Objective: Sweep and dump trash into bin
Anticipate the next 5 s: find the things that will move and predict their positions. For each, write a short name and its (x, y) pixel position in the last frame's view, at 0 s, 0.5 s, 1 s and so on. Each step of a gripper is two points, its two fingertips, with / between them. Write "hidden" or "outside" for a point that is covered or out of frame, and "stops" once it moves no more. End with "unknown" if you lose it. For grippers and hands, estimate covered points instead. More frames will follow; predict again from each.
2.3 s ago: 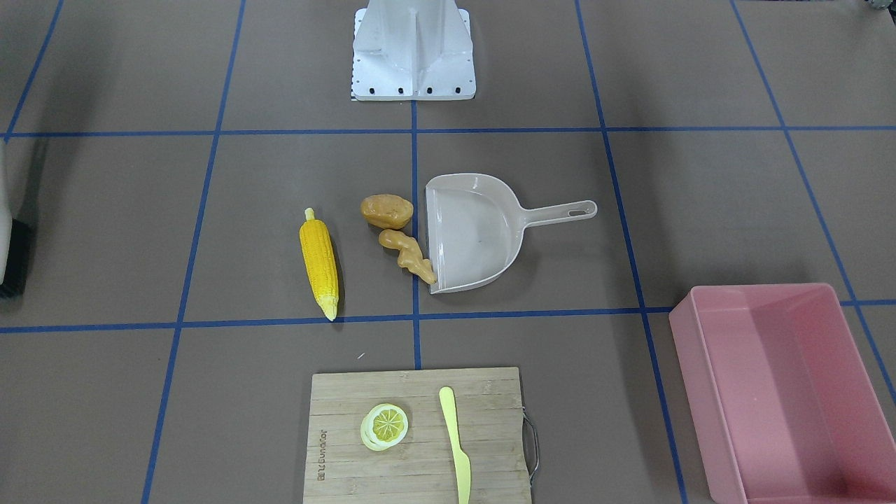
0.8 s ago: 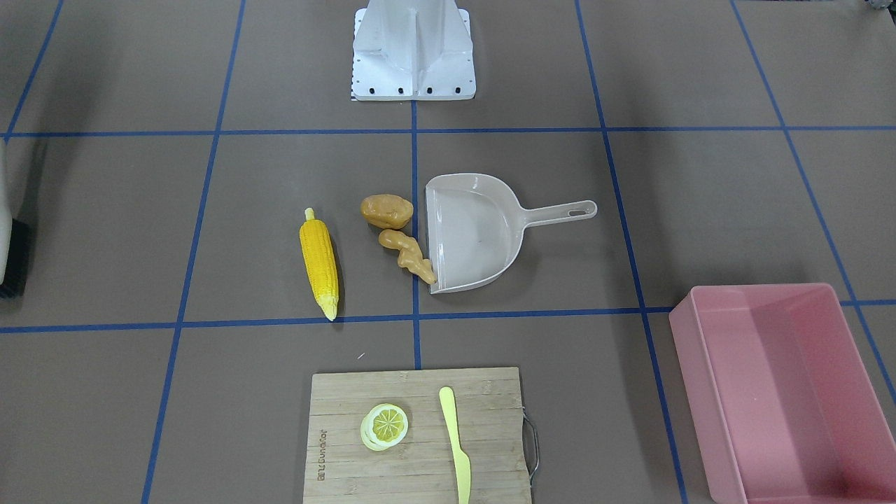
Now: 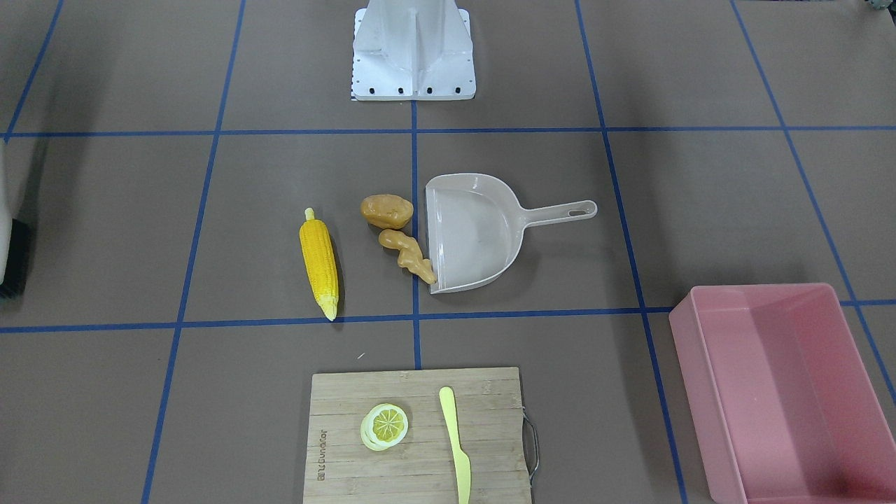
white brush with black bristles: (6, 228) (6, 228) (6, 228) (6, 228) (6, 228) (6, 228) (7, 227) (11, 225) (15, 223) (37, 222) (109, 225)
robot's left gripper: outside outside outside outside/(854, 169) (777, 234)/(722, 198) (689, 235)/(643, 189) (620, 221)/(584, 171) (573, 205)/(546, 154) (572, 207)/(558, 155) (573, 202)/(568, 154) (563, 191)/(559, 143)
robot's right gripper: outside outside outside outside (10, 156)/outside (18, 166)/outside (26, 169)/outside (27, 170)/outside (19, 166)/(4, 167) (51, 158)/(36, 161) (123, 170)/(109, 174)

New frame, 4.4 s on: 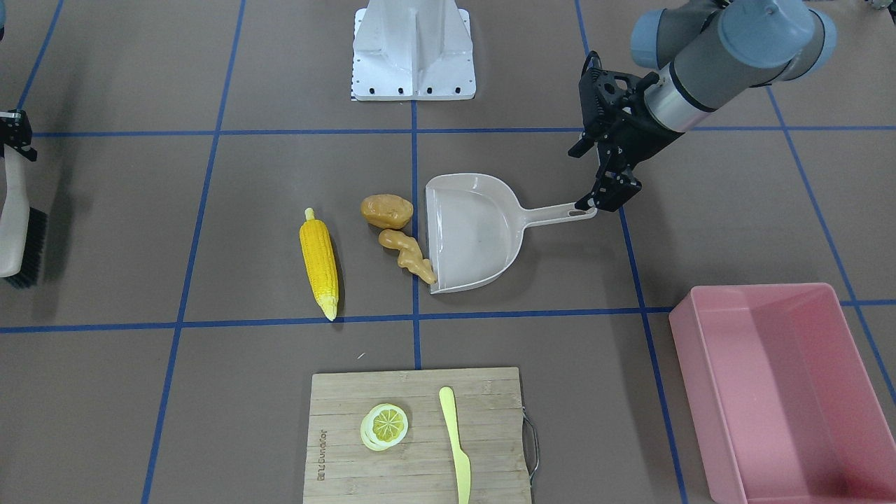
white brush with black bristles: (18, 221) (90, 224) (161, 228) (232, 231) (278, 223) (315, 215) (332, 212) (342, 212) (344, 217) (347, 221) (366, 213)
yellow corn cob: (319, 263) (319, 263) (319, 263) (319, 263) (344, 261) (367, 259) (373, 258) (377, 257) (378, 257) (379, 256) (400, 252)
brown potato: (386, 210) (386, 210) (386, 210) (386, 210) (388, 209) (390, 208) (391, 207) (392, 206) (392, 206) (392, 206) (415, 200)
tan ginger root: (407, 255) (407, 255) (407, 255) (407, 255) (407, 255) (408, 255) (410, 254) (412, 254) (412, 254) (413, 255) (435, 251)
robot's left gripper: (577, 207)/(571, 159) (561, 188)/(558, 140) (568, 200)/(564, 153) (566, 233)/(561, 187) (541, 248)/(535, 204) (540, 249)/(535, 206) (539, 251)/(534, 209) (533, 250)/(526, 207) (529, 248)/(522, 206) stops
robot's right gripper: (36, 160)/(21, 163) (104, 166)/(90, 170) (174, 177)/(160, 181) (233, 170)/(219, 174) (279, 163)/(265, 167) (311, 156)/(297, 159) (329, 152)/(315, 155) (332, 152)/(319, 155) (325, 161)/(311, 164) (337, 163)/(323, 166) (369, 151)/(356, 154)

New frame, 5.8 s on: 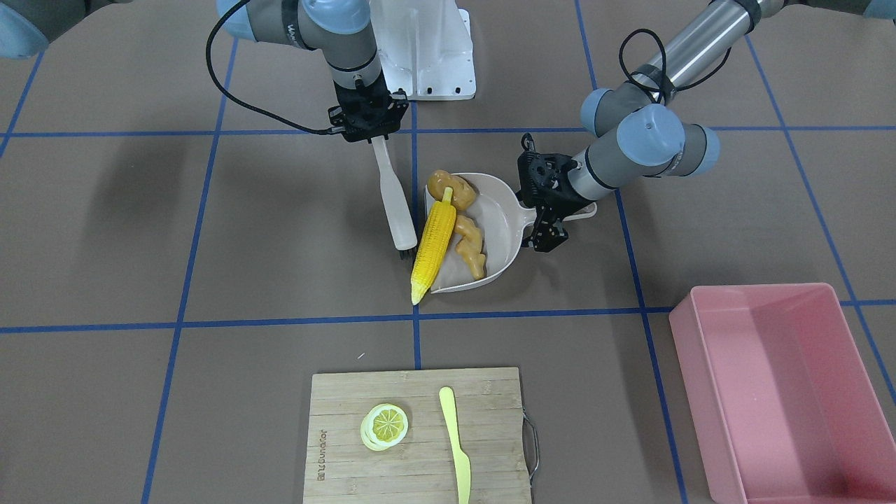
white brush with black bristles: (396, 200) (375, 204) (373, 203) (386, 198) (413, 190) (433, 184) (429, 184) (426, 185) (416, 187) (405, 188) (395, 190)
yellow corn cob: (433, 246) (415, 249) (414, 249) (422, 248) (439, 246) (452, 243) (451, 242) (451, 241) stops
brown potato: (452, 190) (460, 192) (460, 192) (464, 193) (474, 196) (482, 199) stops
robot's right gripper: (389, 142)/(375, 145) (368, 146)/(354, 149) (361, 136)/(348, 139) (377, 144)/(364, 147) (404, 137)/(390, 140) (421, 129)/(407, 133) (414, 128)/(401, 131) (410, 130)/(397, 133) (409, 127)/(396, 130) (387, 127)/(373, 130) (382, 131)/(369, 134)

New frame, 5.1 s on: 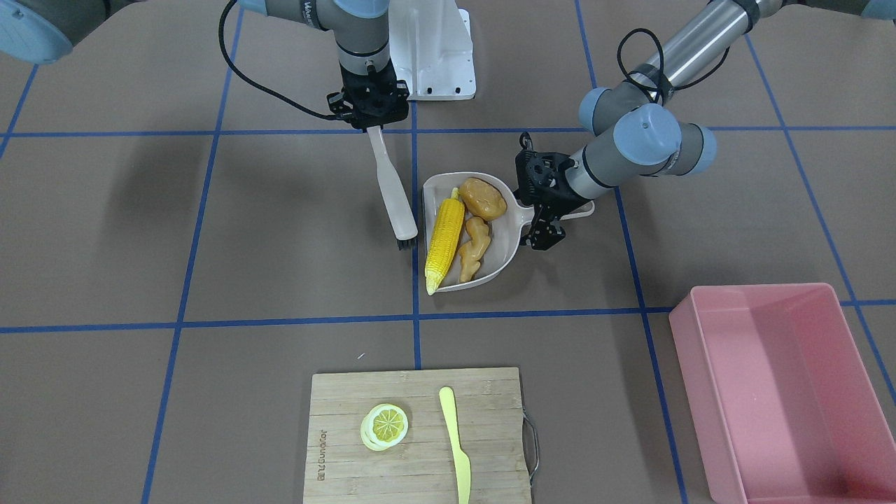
white brush with black bristles: (393, 190) (305, 213) (216, 236) (113, 242) (55, 238) (41, 234) (41, 235) (42, 235) (44, 232) (46, 228) (48, 225)
white dustpan: (484, 230) (483, 229) (481, 228) (480, 228) (479, 230) (475, 227) (469, 219) (464, 212) (529, 247) (597, 283) (665, 317)
yellow corn cob: (444, 241) (443, 240) (441, 240) (441, 239) (437, 241) (433, 238) (431, 229) (428, 220) (508, 255) (591, 291) (671, 325)
brown potato: (482, 199) (480, 198) (479, 198) (479, 197) (479, 200) (477, 199) (473, 193) (469, 186) (522, 212) (577, 240) (632, 266)
tan ginger root: (475, 248) (473, 247) (472, 247) (472, 246) (466, 249) (463, 249) (465, 245) (468, 241) (542, 265) (619, 290) (693, 314)
robot's left gripper: (517, 243)/(512, 200) (516, 242)/(511, 201) (515, 240)/(510, 208) (517, 242)/(512, 210) (517, 238)/(513, 219) (515, 236)/(512, 221) (511, 233)/(508, 217) (503, 225)/(500, 209) (530, 239)/(523, 222) (595, 277)/(578, 261) (682, 286)/(661, 272)
robot's right gripper: (381, 132)/(368, 135) (336, 154)/(321, 156) (239, 172)/(223, 173) (141, 178)/(125, 177) (83, 173)/(69, 173) (73, 171)/(59, 170) (73, 172)/(59, 172) (74, 173)/(60, 172) (74, 173)/(60, 173) (77, 174)/(58, 173) (86, 170)/(40, 169)

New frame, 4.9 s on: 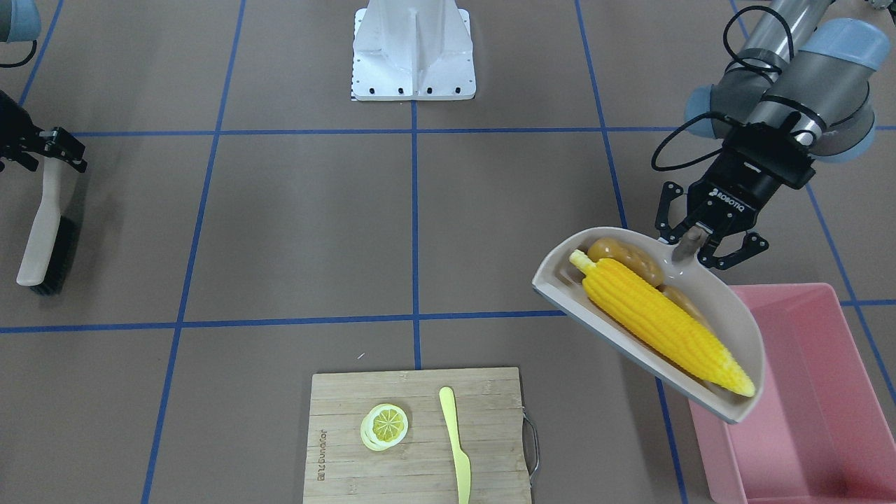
white dustpan: (655, 315) (721, 331) (732, 315) (735, 294) (739, 274) (754, 272) (770, 270) (769, 264) (753, 255) (738, 250) (687, 238)
yellow corn cob: (662, 322) (725, 346) (747, 344) (763, 338) (779, 334) (788, 353) (798, 372) (801, 378) (798, 372) stops
brown potato: (624, 263) (678, 281) (702, 271) (722, 258) (741, 250) (743, 331) (745, 412) (745, 456) (744, 467) stops
tan ginger root: (686, 312) (737, 322) (744, 321) (745, 318) (746, 316) (750, 337) (754, 358) (756, 387) (757, 422) stops
robot's left gripper: (673, 286)/(652, 272) (712, 288)/(692, 275) (696, 256)/(681, 247) (710, 238)/(699, 230) (721, 221)/(713, 213) (741, 219)/(740, 215) (744, 215)/(747, 213) (737, 208)/(739, 207) (729, 200)/(726, 193) (730, 205)/(719, 189) (712, 211)/(696, 192)
robot's right gripper: (86, 171)/(41, 170) (72, 154)/(26, 152) outside outside outside outside outside stops

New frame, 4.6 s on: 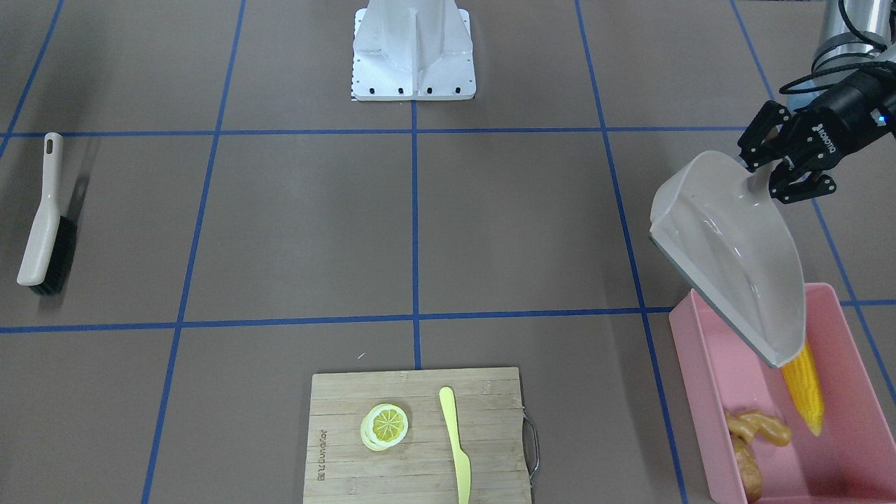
white dustpan: (734, 249) (668, 233) (602, 218) (536, 202) (522, 212) (514, 226) (505, 217) (495, 206) stops
robot's left gripper: (729, 207)/(717, 189) (700, 218)/(685, 200) (631, 223)/(620, 206) (576, 216)/(572, 201) (564, 229)/(563, 215) (558, 231)/(555, 215) (545, 221)/(542, 206) (530, 210)/(527, 195) stops

